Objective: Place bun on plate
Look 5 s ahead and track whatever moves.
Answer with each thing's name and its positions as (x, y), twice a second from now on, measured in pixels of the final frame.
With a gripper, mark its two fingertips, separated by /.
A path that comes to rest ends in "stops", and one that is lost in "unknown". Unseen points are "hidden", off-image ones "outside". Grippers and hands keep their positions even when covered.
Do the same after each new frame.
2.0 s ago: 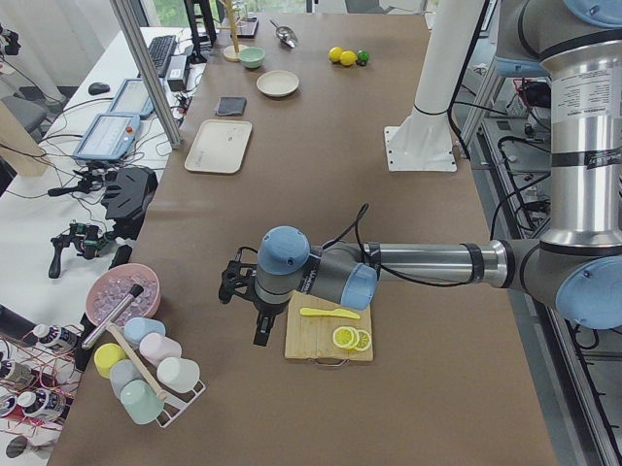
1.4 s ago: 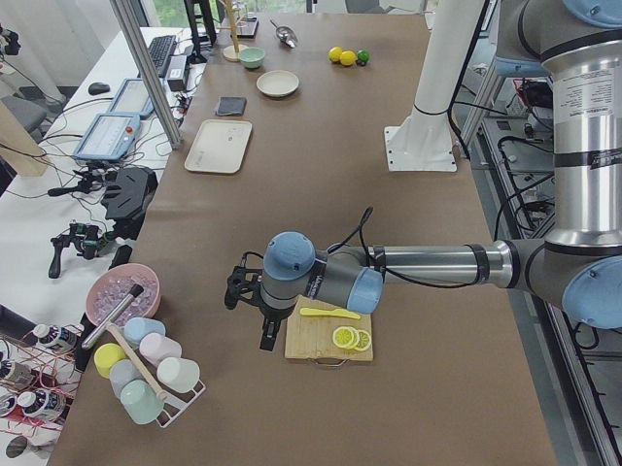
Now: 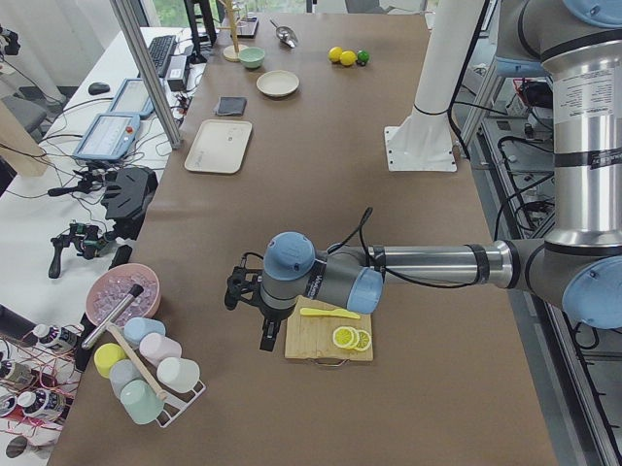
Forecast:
robot's left gripper: (267, 343)/(275, 308) (267, 343)/(275, 308) (267, 344)/(275, 309) (267, 344)/(275, 309) (263, 337)/(273, 303) (258, 314)/(266, 281) (258, 307)/(268, 275) (259, 296)/(266, 265) (261, 291)/(267, 261) stops
robot's right gripper: (315, 6)/outside (315, 6)/outside (315, 6)/outside (316, 6)/outside (315, 7)/(316, 1) (303, 19)/(304, 13) (286, 43)/(286, 36) (278, 65)/(280, 57) (283, 77)/(284, 68) (284, 80)/(284, 72) (282, 77)/(282, 76)

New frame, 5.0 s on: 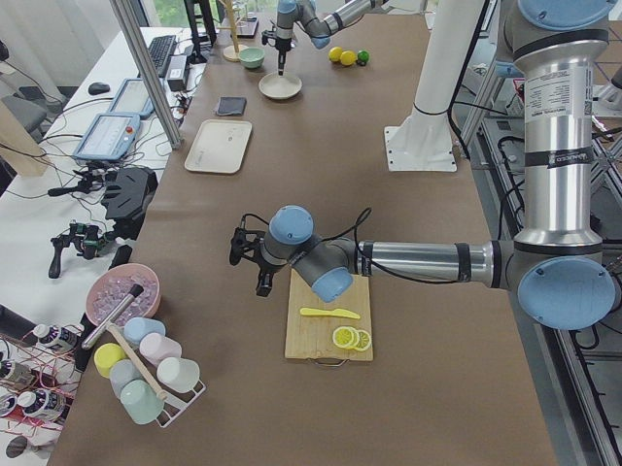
cream round plate: (280, 85) (279, 87) (277, 88) (284, 97) (291, 109) (299, 121) (306, 130) (312, 139) stops
robot's left gripper: (259, 289)/(265, 259) (259, 288)/(264, 258) (264, 277)/(267, 248) (291, 268)/(294, 242) (301, 266)/(304, 241) (298, 266)/(301, 242) (298, 267)/(301, 243) (298, 268)/(301, 244) (298, 268)/(302, 244) (302, 269)/(305, 245) (306, 270)/(309, 247)
robot's right gripper: (281, 77)/(281, 76) (275, 70)/(275, 70) (279, 77)/(279, 77) (288, 89)/(288, 88) (292, 97)/(292, 97) (301, 111)/(301, 111) (308, 118)/(308, 118) (312, 127)/(312, 127) (310, 127)/(310, 125) (298, 112)/(301, 108) (291, 105)/(295, 100)

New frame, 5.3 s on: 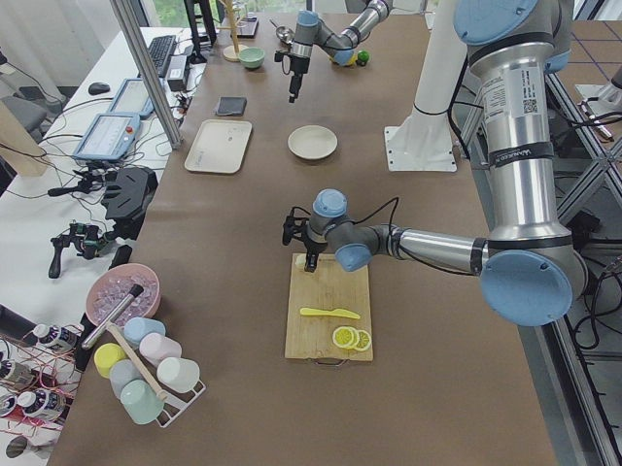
pale bun: (304, 261) (301, 254) (297, 242) (285, 193) (280, 152) (299, 144) (314, 139) (316, 143) stops
robot's left gripper: (307, 271)/(310, 251) (308, 267)/(309, 261) (301, 249)/(302, 243) (278, 199)/(280, 193) (284, 153)/(285, 147) (310, 141)/(310, 135) (317, 142)/(317, 137) (319, 146)/(319, 141) (318, 148)/(319, 139) (312, 142)/(314, 126) (264, 157)/(271, 141)
robot's right gripper: (291, 104)/(295, 100) (290, 103)/(293, 99) (285, 97)/(290, 93) (278, 87)/(284, 82) (279, 65)/(283, 58) (289, 42)/(291, 36) (294, 36)/(296, 29) (299, 20)/(300, 12) (304, 14)/(304, 6) (305, 13)/(305, 6) (308, 11)/(309, 5)

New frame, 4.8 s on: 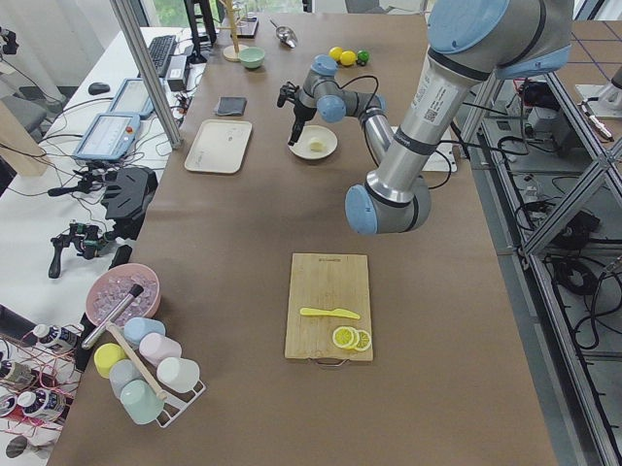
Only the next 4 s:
robot's left gripper: (292, 145)/(296, 129) (236, 174)/(247, 158) (203, 223)/(215, 205) (201, 285)/(216, 257) (240, 333)/(251, 297) (245, 325)/(254, 290) (256, 324)/(264, 289) stops

